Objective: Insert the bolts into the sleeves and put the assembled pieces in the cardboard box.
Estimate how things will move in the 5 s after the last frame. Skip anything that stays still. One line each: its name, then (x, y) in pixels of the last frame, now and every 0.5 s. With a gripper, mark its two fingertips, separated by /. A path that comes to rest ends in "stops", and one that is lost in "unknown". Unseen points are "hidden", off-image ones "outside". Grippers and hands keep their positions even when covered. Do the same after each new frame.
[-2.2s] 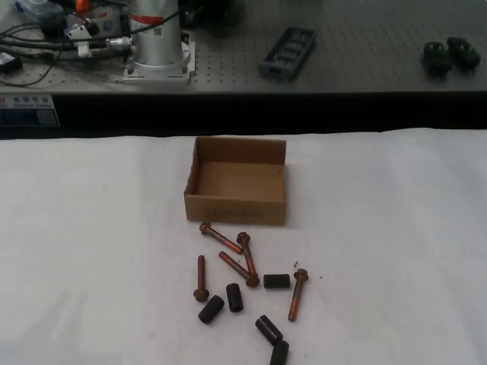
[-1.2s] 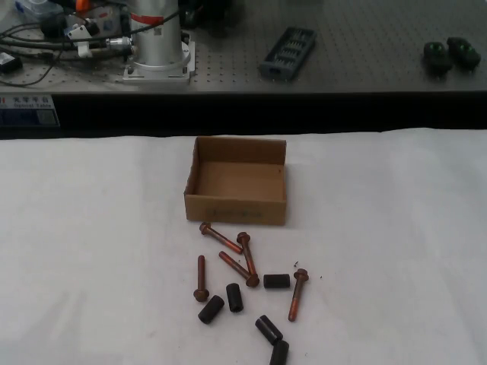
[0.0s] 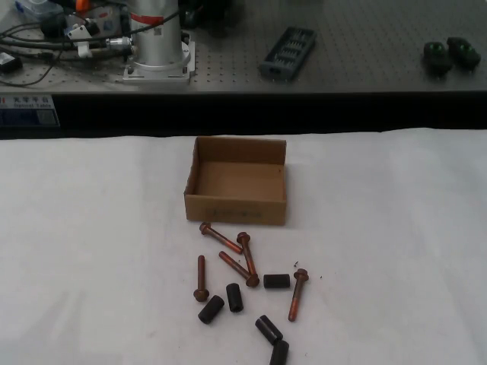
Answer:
robot's left gripper: outside outside outside outside outside outside (50, 173)/(60, 171) (108, 240)/(119, 242) (78, 259)/(90, 262) (68, 282)/(81, 285) (58, 301)/(71, 305)
robot's right gripper: outside outside outside outside outside outside (367, 161)/(370, 162) (308, 243)/(322, 245) (311, 270)/(324, 272) (289, 279)/(301, 282) (296, 283)/(309, 287)

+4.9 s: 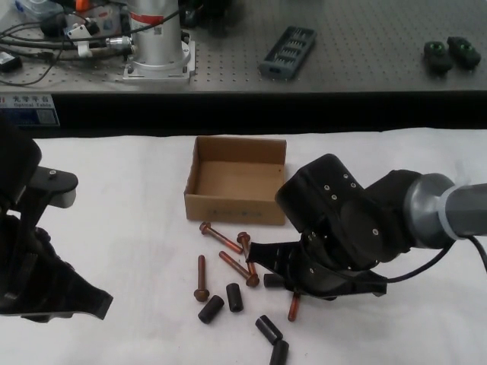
copper flange bolt: (298, 294) (302, 297) (320, 258) (354, 190) (382, 178) (402, 168) (410, 161) (418, 154) (424, 120) (416, 103) (398, 99)
black cylindrical sleeve: (234, 297) (234, 297) (234, 297) (234, 297) (234, 297) (234, 297) (234, 297) (234, 297) (253, 295) (261, 294) (261, 294)
copper flange bolt: (201, 279) (201, 279) (201, 279) (201, 279) hidden hidden hidden hidden (180, 271) hidden hidden
robot's left gripper: (58, 301)/(71, 305) (50, 318)/(62, 322) (81, 301)/(93, 304) (153, 332)/(167, 338) (214, 332)/(227, 346) (203, 297)/(217, 312) (200, 299)/(213, 311) (208, 310)/(221, 319) (229, 309)/(239, 315) (289, 183)/(300, 187) (287, 172)/(297, 174)
robot's right gripper: (294, 283)/(307, 287) (300, 290)/(312, 293) (317, 295)/(322, 295) (367, 149)/(372, 149) (394, 151)/(400, 150) (393, 155)/(399, 154) (401, 149)/(407, 148) (413, 137)/(419, 136) (415, 130)/(421, 129) (444, 24)/(449, 24) (390, 36)/(392, 38)

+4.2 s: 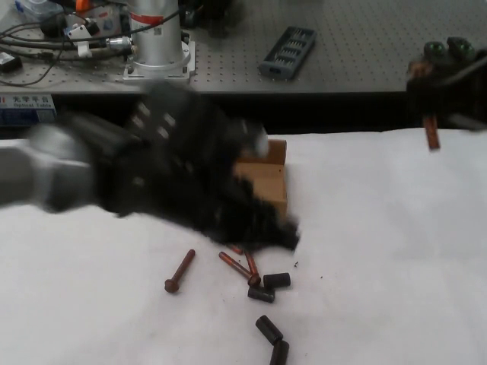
copper flange bolt: (427, 106) (409, 101) (391, 97) (373, 93) (375, 152) (347, 196) (321, 218) (313, 209) (302, 220) (302, 228) (301, 236)
black cylindrical sleeve: hidden hidden hidden (344, 212) (343, 237) (317, 269) (297, 284) (297, 283) (298, 281) (302, 285) (301, 279)
robot's left gripper: (271, 277)/(281, 282) (281, 193)/(291, 196) (297, 180)/(306, 181) (343, 223)/(352, 227) (347, 240)/(356, 247) (298, 300)/(307, 309) (297, 292)/(306, 301) (297, 292)/(306, 300) (298, 289)/(307, 297) (304, 296)/(312, 304) (306, 295)/(314, 303)
robot's right gripper: (425, 83)/(431, 83) (415, 15)/(418, 16) (385, 54)/(385, 56) (375, 69)/(375, 71) (376, 125)/(376, 126) (366, 188)/(367, 188) (313, 203)/(314, 203) (301, 199)/(302, 199) (299, 204)/(300, 203) (298, 211)/(299, 210) (300, 219)/(300, 218)

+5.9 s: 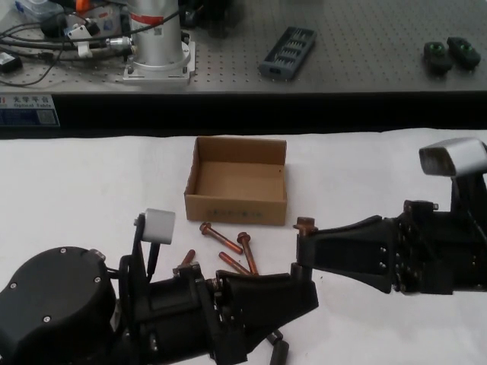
copper flange bolt: (303, 260) (293, 269) (266, 207) (256, 159) (243, 171) (243, 184) (250, 197) hidden hidden (257, 200) (257, 200)
black cylindrical sleeve: (301, 281) (291, 282) (266, 204) (256, 157) (243, 166) (243, 180) (252, 196) hidden hidden (259, 199) hidden
robot's left gripper: (298, 287)/(305, 291) (288, 283)/(296, 288) (270, 212)/(279, 216) (247, 166)/(257, 169) (239, 167)/(248, 169) (233, 172)/(246, 176) (212, 161)/(233, 164) (202, 220)/(217, 234) (234, 265)/(235, 290) (252, 284)/(244, 306) (280, 287)/(271, 309)
robot's right gripper: (301, 250)/(301, 249) (306, 264)/(304, 261) (316, 259)/(316, 255) (359, 287)/(361, 285) (419, 333)/(420, 332) (428, 342)/(429, 341) (431, 336)/(432, 334) (431, 330)/(432, 329) stops

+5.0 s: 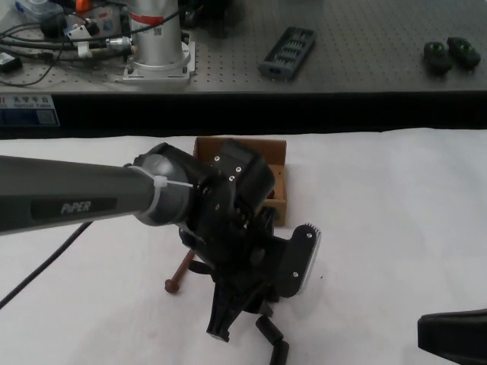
black cylindrical sleeve: (264, 295) hidden hidden hidden hidden hidden hidden (118, 249) (115, 248) (110, 246) (108, 246)
robot's left gripper: (280, 287)/(271, 309) (277, 292)/(269, 314) (267, 299)/(264, 311) (271, 258)/(278, 265) (240, 184)/(250, 188) (189, 205)/(200, 209) (134, 224)/(146, 227) (115, 251)/(127, 253) (105, 246)/(117, 247) stops
robot's right gripper: (431, 329)/(432, 328) (429, 333)/(430, 332) (429, 335)/(430, 333) (430, 326)/(432, 325) (371, 297)/(372, 297) (300, 258)/(306, 259) (271, 257)/(275, 257) (257, 233)/(261, 232) (245, 244)/(249, 242) (251, 220)/(258, 216) (242, 230)/(249, 226)

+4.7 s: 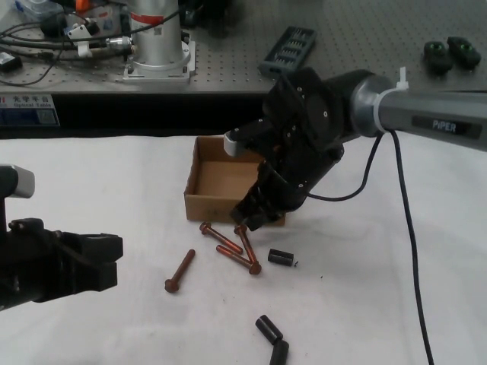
black cylindrical sleeve: (108, 246) (108, 246) (110, 246) (110, 246) (116, 267) (121, 287) (139, 294) (209, 277) (268, 271) (301, 311) (305, 297)
copper flange bolt: (247, 244) (247, 244) (247, 244) (249, 243) (242, 201) (236, 159) (234, 68) (274, 120) (310, 173) (313, 193) (320, 214)
robot's left gripper: (103, 245)/(115, 246) (103, 245)/(115, 246) (105, 246)/(117, 247) (106, 246)/(117, 247) (91, 222)/(103, 222) (89, 245)/(101, 246) (131, 297)/(141, 299) (195, 282)/(206, 285) (262, 275)/(273, 280) (314, 321)/(324, 335) (300, 300)/(312, 310)
robot's right gripper: (252, 224)/(259, 220) (238, 235)/(245, 231) (241, 238)/(248, 233) (246, 239)/(253, 234) (251, 242)/(259, 237) (252, 234)/(255, 233) (236, 34)/(239, 33) (271, 116)/(273, 115) (304, 151)/(306, 150) (310, 175)/(311, 174) (319, 207)/(320, 206)

